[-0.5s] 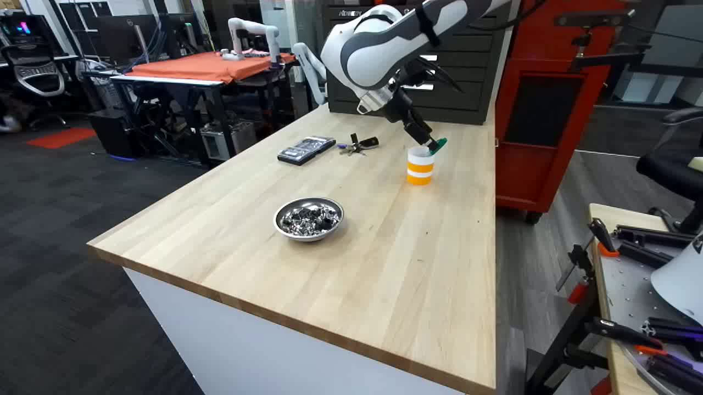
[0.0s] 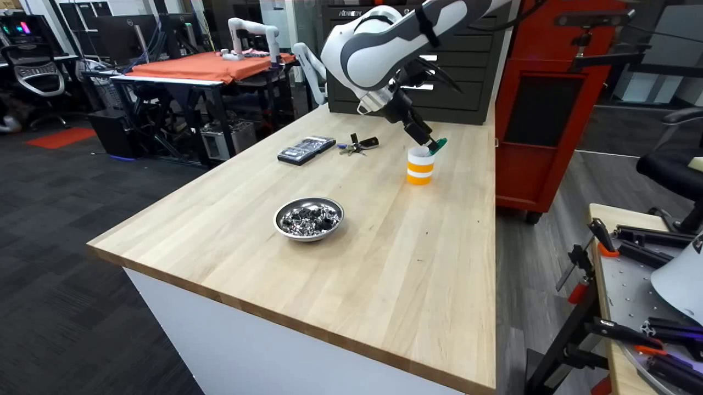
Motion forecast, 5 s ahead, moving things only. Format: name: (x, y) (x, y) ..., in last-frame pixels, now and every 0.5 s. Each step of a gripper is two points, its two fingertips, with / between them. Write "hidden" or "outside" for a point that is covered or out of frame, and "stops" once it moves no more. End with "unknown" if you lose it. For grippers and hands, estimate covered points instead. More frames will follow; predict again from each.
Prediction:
green-capped marker: (428, 159) (428, 159) (428, 159) (428, 159) (428, 159) (428, 159) (428, 158) (427, 145) (426, 128) (421, 124) (404, 146)
black robot gripper: (435, 149)/(431, 140) (435, 150)/(431, 141) (435, 150)/(431, 141) (435, 150)/(431, 142) (439, 154)/(436, 142) (443, 156)/(440, 141) (444, 152)/(441, 140) (443, 139)/(441, 129) (443, 122)/(441, 114) (437, 119)/(435, 111) (421, 143)/(419, 135)

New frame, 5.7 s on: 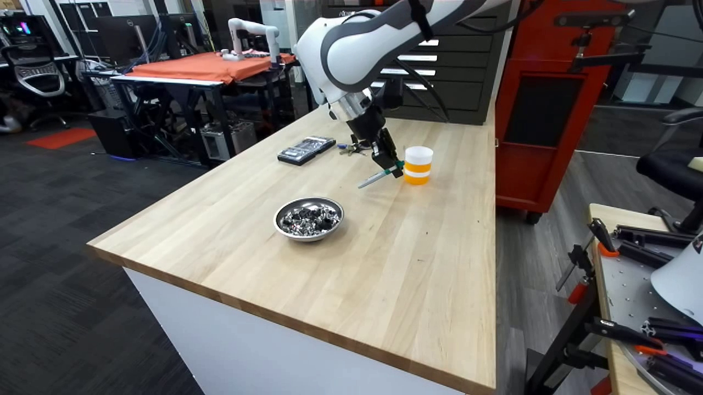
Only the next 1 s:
green-capped marker: (381, 176) (388, 188) (394, 201)
black robot gripper: (399, 176)/(398, 167) (410, 188)/(411, 175) (421, 201)/(424, 183)

